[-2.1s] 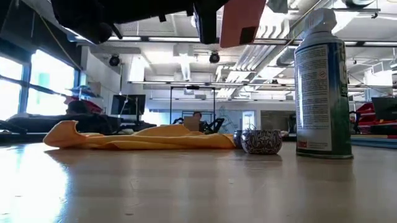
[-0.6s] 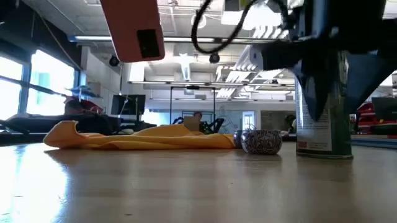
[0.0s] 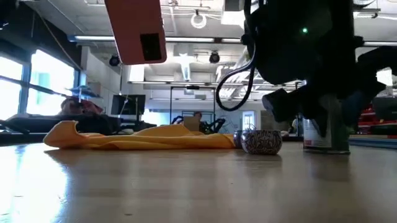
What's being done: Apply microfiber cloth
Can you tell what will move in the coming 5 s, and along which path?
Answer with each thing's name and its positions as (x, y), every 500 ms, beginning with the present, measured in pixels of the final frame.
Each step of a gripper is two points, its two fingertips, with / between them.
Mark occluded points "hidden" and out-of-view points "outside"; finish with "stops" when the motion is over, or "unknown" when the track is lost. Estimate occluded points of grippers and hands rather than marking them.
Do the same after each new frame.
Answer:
pink smartphone: (135, 17) (137, 16) (142, 14) (132, 24) (103, 44) (92, 61) (92, 49) (105, 13) (117, 11) hidden hidden
green spray can: (325, 98) (319, 101) (313, 102) stops
orange microfiber cloth: (144, 138) (144, 138) (144, 138) (144, 138) (144, 138) (144, 138) (143, 138) (149, 118) (170, 52) (148, 40) (125, 27)
left gripper: outside outside outside outside (112, 15)/(108, 24) (111, 27)/(105, 36) (110, 24)/(104, 33) outside outside outside outside
right gripper: (323, 138)/(347, 129) (292, 86)/(331, 80) (246, 29)/(316, 23) (201, 60)/(233, 65) (181, 99)/(199, 102) (167, 126)/(179, 126) (166, 136)/(173, 136) (169, 99)/(174, 98) (172, 4)/(176, 4) outside outside

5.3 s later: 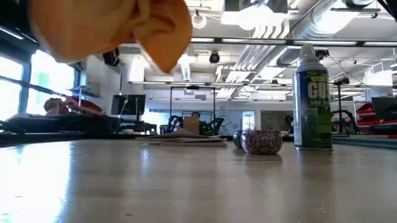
pink smartphone: hidden hidden hidden hidden (145, 4) (147, 14) (152, 28) (151, 27) stops
orange microfiber cloth: (112, 20) (111, 25) (111, 29) (110, 34) (177, 8) (200, 26) (170, 36) (171, 33) (171, 29) (173, 37) (177, 43)
left gripper: outside outside outside outside outside (144, 6)/(141, 14) (146, 17)/(143, 26) (146, 15)/(143, 24) stops
right gripper: outside outside outside outside outside outside outside (130, 4)/(134, 4) (127, 3)/(131, 3) (141, 4)/(146, 4) (154, 2)/(158, 2)

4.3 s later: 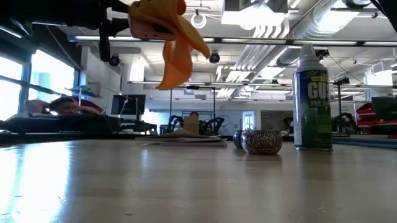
pink smartphone: (152, 28) (151, 25) (150, 23) (147, 21) (143, 18) (140, 16) (139, 18) (140, 21) hidden (148, 38) hidden
orange microfiber cloth: (171, 34) (176, 41) (184, 55) (187, 60) (183, 57) (179, 53) (173, 46) (165, 38) (163, 56) (160, 54) (161, 63)
left gripper: (146, 14)/(143, 24) (147, 13)/(143, 23) (148, 11)/(143, 20) (146, 8)/(141, 18) (143, 5)/(139, 15) (141, 2)/(137, 12) (140, 5)/(136, 14) (139, 8)/(135, 18) (142, 15)/(139, 24) (144, 21)/(140, 31) (143, 22)/(140, 32)
right gripper: (136, 4)/(141, 4) (149, 3)/(153, 3) (159, 9)/(164, 10) (158, 11)/(163, 12) (151, 8)/(155, 8) (143, 4)/(148, 4) (134, 3)/(139, 3) (126, 2)/(130, 3) (118, 13)/(122, 14) (126, 15)/(131, 17) (126, 20)/(130, 22)

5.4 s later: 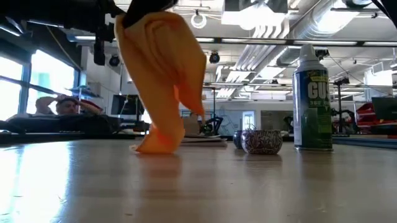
pink smartphone: hidden hidden hidden hidden hidden hidden hidden hidden (144, 24) (146, 44) (147, 41)
orange microfiber cloth: (163, 74) (132, 68) (125, 42) (125, 63) (126, 66) (103, 71) (113, 75) (171, 75) (207, 77) (211, 82) (178, 60)
left gripper: (143, 22)/(139, 32) (141, 17)/(138, 27) (139, 9)/(137, 19) (135, 5)/(133, 15) (130, 1)/(127, 11) (128, 1)/(125, 11) (131, 2)/(127, 11) (140, 4)/(135, 13) (145, 10)/(140, 19) (145, 24)/(140, 32) (147, 22)/(142, 31)
right gripper: (122, 25)/(127, 27) (139, 14)/(144, 15) (128, 4)/(133, 4) outside outside outside outside outside (204, 32)/(208, 32) (205, 43)/(209, 43) (170, 27)/(174, 28)

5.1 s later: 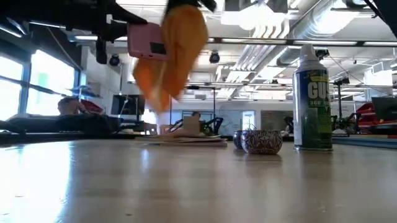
pink smartphone: (148, 41) (148, 41) (146, 38) (141, 34) (138, 35) (142, 89) (142, 108) (143, 110) (148, 113) (146, 115) (145, 114)
orange microfiber cloth: (171, 56) (171, 45) (174, 42) (160, 36) (183, 79) (180, 104) (187, 120) (192, 129) (180, 126) (169, 123) (177, 132)
left gripper: (147, 22)/(142, 30) (146, 15)/(142, 24) (143, 5)/(139, 13) (136, 1)/(132, 7) (130, 4)/(128, 12) (143, 80)/(139, 87) (144, 104)/(140, 114) stops
right gripper: (163, 24)/(167, 25) (148, 14)/(152, 15) (143, 4)/(148, 5) outside (166, 45)/(171, 46) (145, 57)/(149, 59) (138, 84)/(143, 87) (169, 107)/(174, 108) (153, 103)/(157, 105) (138, 99)/(142, 102) (153, 111)/(158, 114)

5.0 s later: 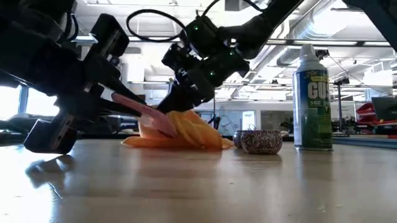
pink smartphone: (145, 114) (145, 113) (147, 110) (145, 108) (146, 109) (145, 108) (138, 105) (129, 96) (139, 100) (143, 84) (142, 76)
orange microfiber cloth: (177, 132) (169, 121) (166, 115) (180, 128) (186, 122) (184, 121) (186, 117) (179, 128) (188, 114) (193, 107) (199, 105)
left gripper: (146, 104)/(142, 115) (144, 103)/(141, 116) (150, 105)/(146, 116) (149, 103)/(145, 115) (151, 104)/(147, 115) (151, 104)/(146, 115) (143, 100)/(138, 112) (133, 89)/(127, 101) (141, 94)/(136, 107) (146, 79)/(144, 90) (145, 71)/(143, 82)
right gripper: (153, 111)/(158, 114) (136, 100)/(141, 103) (130, 90)/(135, 94) (159, 106)/(164, 108) (168, 97)/(172, 99) (156, 98)/(160, 101) (148, 98)/(153, 101) (164, 111)/(168, 113) (172, 82)/(176, 84) (156, 71)/(161, 75) (153, 65)/(158, 70)

